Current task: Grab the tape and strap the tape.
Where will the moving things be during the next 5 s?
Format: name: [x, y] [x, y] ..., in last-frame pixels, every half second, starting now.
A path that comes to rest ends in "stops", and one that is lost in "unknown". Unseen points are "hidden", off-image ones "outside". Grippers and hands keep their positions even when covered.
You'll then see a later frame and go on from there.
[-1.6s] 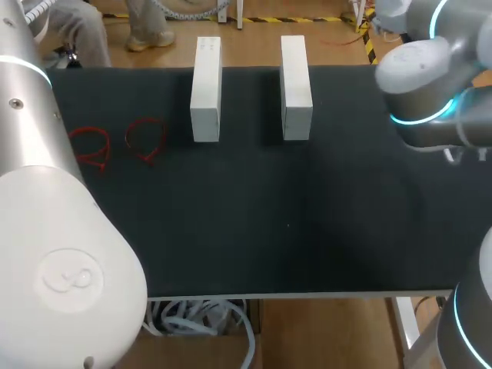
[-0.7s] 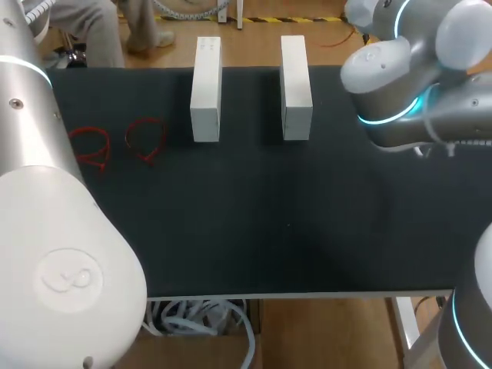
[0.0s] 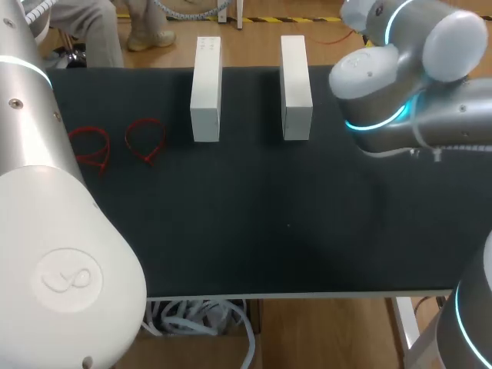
robot's right gripper: [353, 3] [336, 1] outside outside outside outside outside outside outside outside outside

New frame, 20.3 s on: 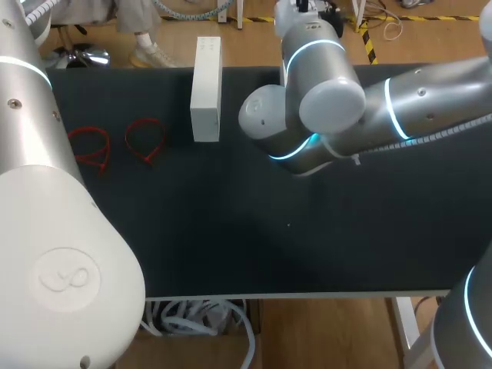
robot's right gripper: outside outside outside outside outside outside outside outside outside [293, 9] [292, 16]

